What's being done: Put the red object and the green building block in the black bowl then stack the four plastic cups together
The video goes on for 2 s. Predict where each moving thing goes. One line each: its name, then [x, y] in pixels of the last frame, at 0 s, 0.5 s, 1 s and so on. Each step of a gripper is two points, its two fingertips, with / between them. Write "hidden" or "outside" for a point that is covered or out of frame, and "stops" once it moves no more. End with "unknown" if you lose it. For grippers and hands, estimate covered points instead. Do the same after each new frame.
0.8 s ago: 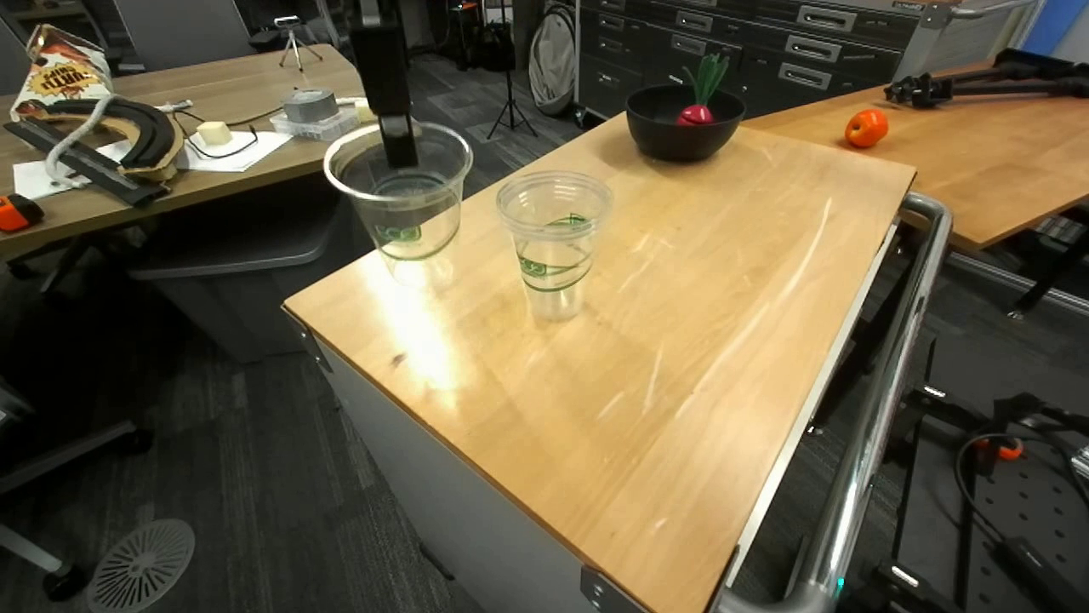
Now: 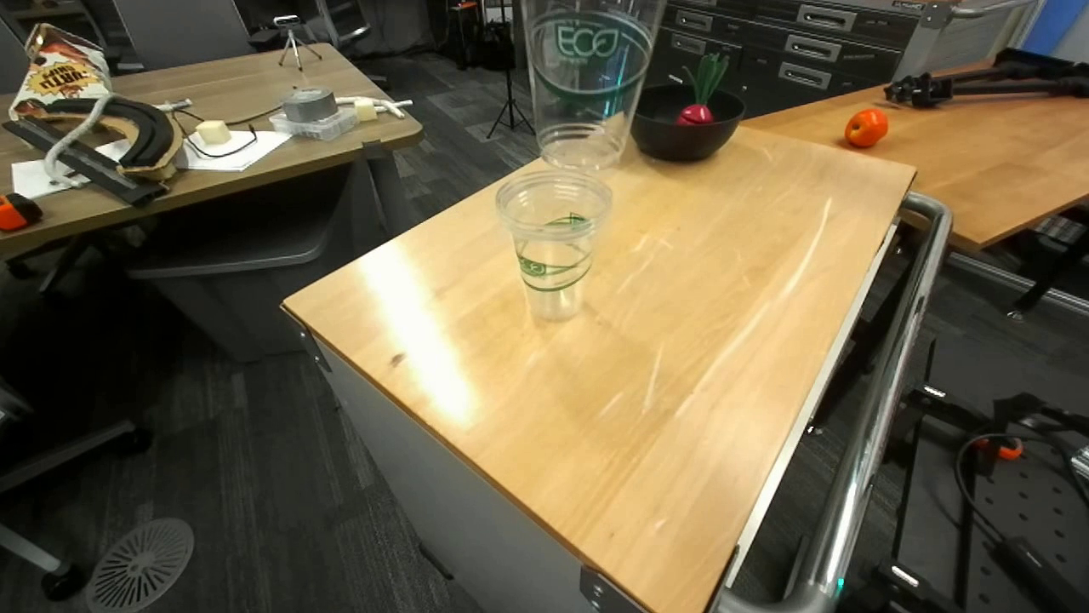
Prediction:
clear plastic cup with green logo: [589, 61] [580, 106] [572, 150] [576, 177] [563, 219]
gripper: outside [591, 113]/[593, 112] [564, 118]/[565, 117] [570, 132]/[571, 133] [553, 123]/[556, 129]

